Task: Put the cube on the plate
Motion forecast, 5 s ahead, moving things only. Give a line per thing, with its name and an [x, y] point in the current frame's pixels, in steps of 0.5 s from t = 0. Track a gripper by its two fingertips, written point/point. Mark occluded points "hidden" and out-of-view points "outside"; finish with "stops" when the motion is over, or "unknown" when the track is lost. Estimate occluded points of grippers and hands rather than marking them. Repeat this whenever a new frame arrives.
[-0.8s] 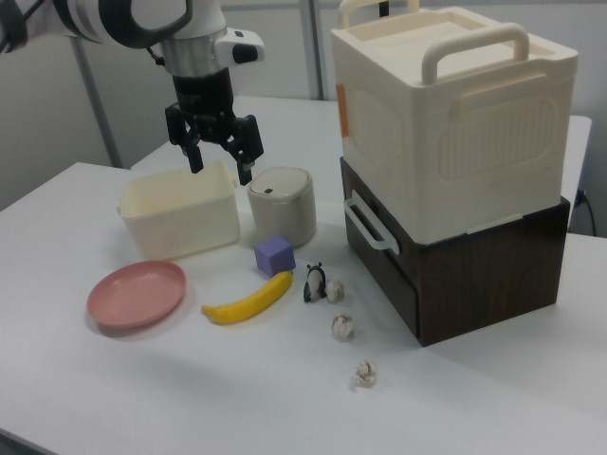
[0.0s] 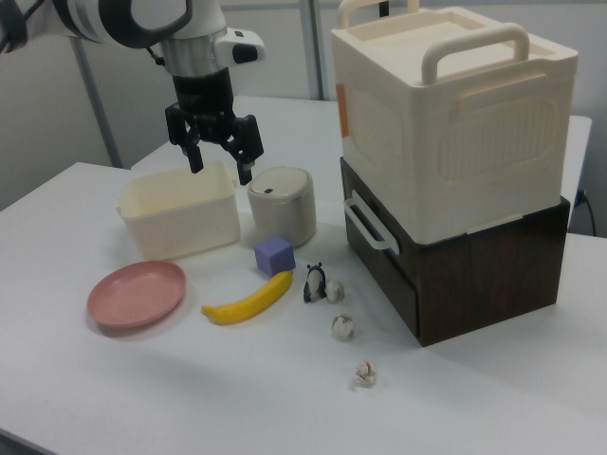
gripper: [246, 182]/[201, 172] [246, 182]/[201, 172] [257, 172]/[212, 163] [263, 176]/[219, 168] [265, 188]/[224, 177] [259, 200]/[219, 185] [258, 209]/[219, 193] [269, 216]/[229, 204] [283, 228]/[244, 219] [281, 249]/[245, 239] [286, 249]/[255, 233]

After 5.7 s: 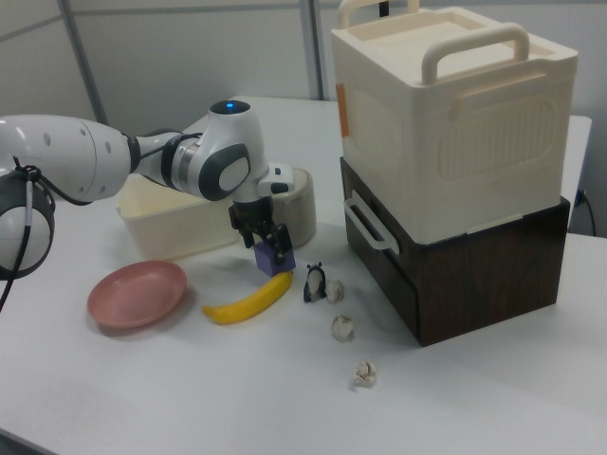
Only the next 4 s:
purple cube: [274, 256] [270, 249] [266, 242] [236, 236] [208, 245] [179, 257] [153, 270] [137, 282] [121, 293]
gripper: [281, 263]/[252, 248] [280, 260]/[263, 250] [274, 248]/[255, 241] [249, 237]/[226, 230] [205, 251]/[181, 245] [182, 263]/[157, 259] [171, 269]/[135, 265] [176, 262]/[134, 256] [206, 223]/[165, 213]

